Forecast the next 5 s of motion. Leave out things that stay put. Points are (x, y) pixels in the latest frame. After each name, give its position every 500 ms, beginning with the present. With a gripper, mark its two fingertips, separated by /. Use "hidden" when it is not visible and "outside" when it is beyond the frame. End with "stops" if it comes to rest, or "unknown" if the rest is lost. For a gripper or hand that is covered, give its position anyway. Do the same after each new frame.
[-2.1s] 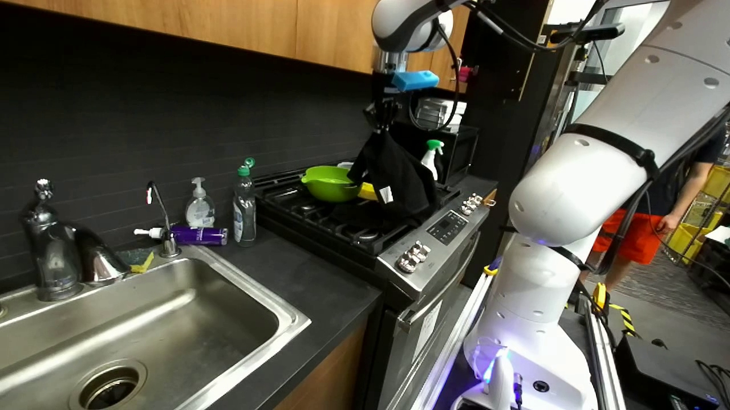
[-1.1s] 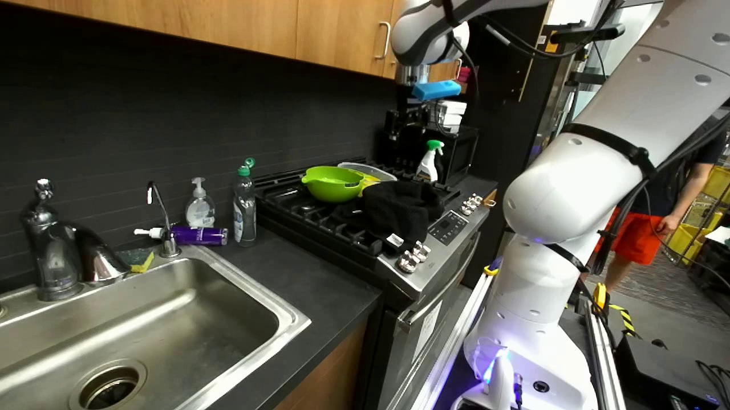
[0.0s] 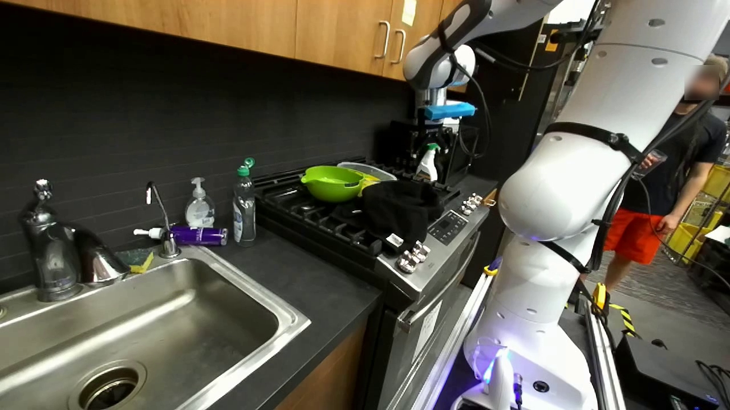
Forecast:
gripper: (441, 162)/(418, 166) (433, 173)/(409, 177) (444, 191)/(420, 195) (448, 194)/(423, 198) (440, 164)/(417, 170) (450, 171)/(427, 179) (454, 171)/(430, 179) (455, 171)/(432, 178) (464, 175)/(440, 178) (456, 177)/(432, 178) (439, 175)/(417, 177)

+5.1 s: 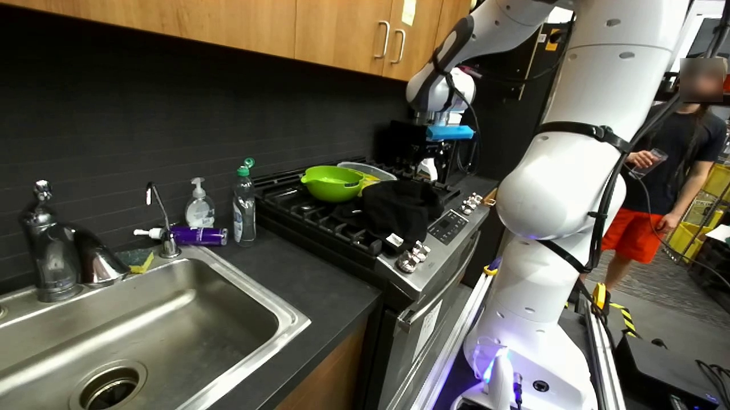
gripper: (438, 175)/(415, 177) (442, 183)/(419, 185) (445, 198)/(422, 200) (446, 201)/(423, 204) (447, 201)/(424, 204) (447, 201)/(424, 204) (445, 201)/(422, 204) (443, 201)/(420, 204) (440, 201)/(417, 204) (438, 192)/(416, 196) (441, 197)/(419, 200)

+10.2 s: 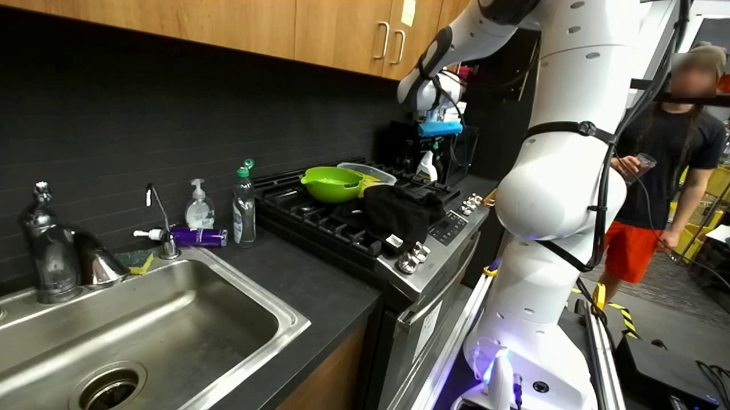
gripper: (433, 165)/(411, 168) (439, 180)/(416, 184) (445, 194)/(421, 198) (448, 205)/(423, 209) (439, 207)/(426, 209) (432, 207)/(431, 207) (426, 186)/(425, 186) (418, 170)/(417, 170) (410, 158)/(409, 158) (398, 149)/(397, 149) (392, 150)/(392, 150)

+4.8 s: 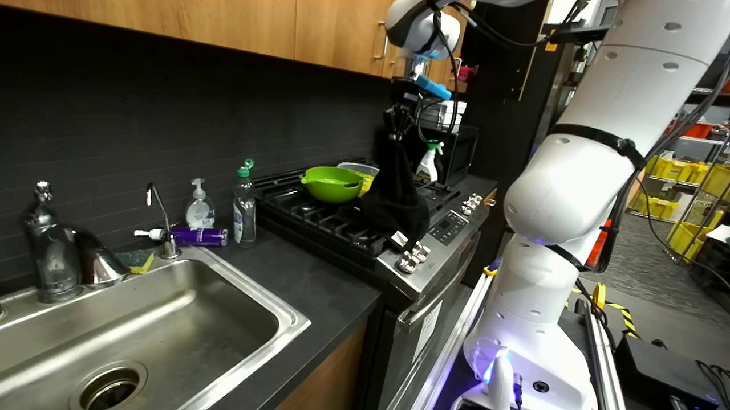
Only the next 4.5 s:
gripper: (393, 148)/(393, 148) (393, 159)/(393, 159) (387, 181)/(386, 181) (378, 186)/(376, 186) (382, 162)/(374, 163) (382, 162)/(373, 163) (386, 161)/(376, 163) (447, 178)/(439, 181) (484, 178)/(477, 183) (483, 178)/(476, 183)

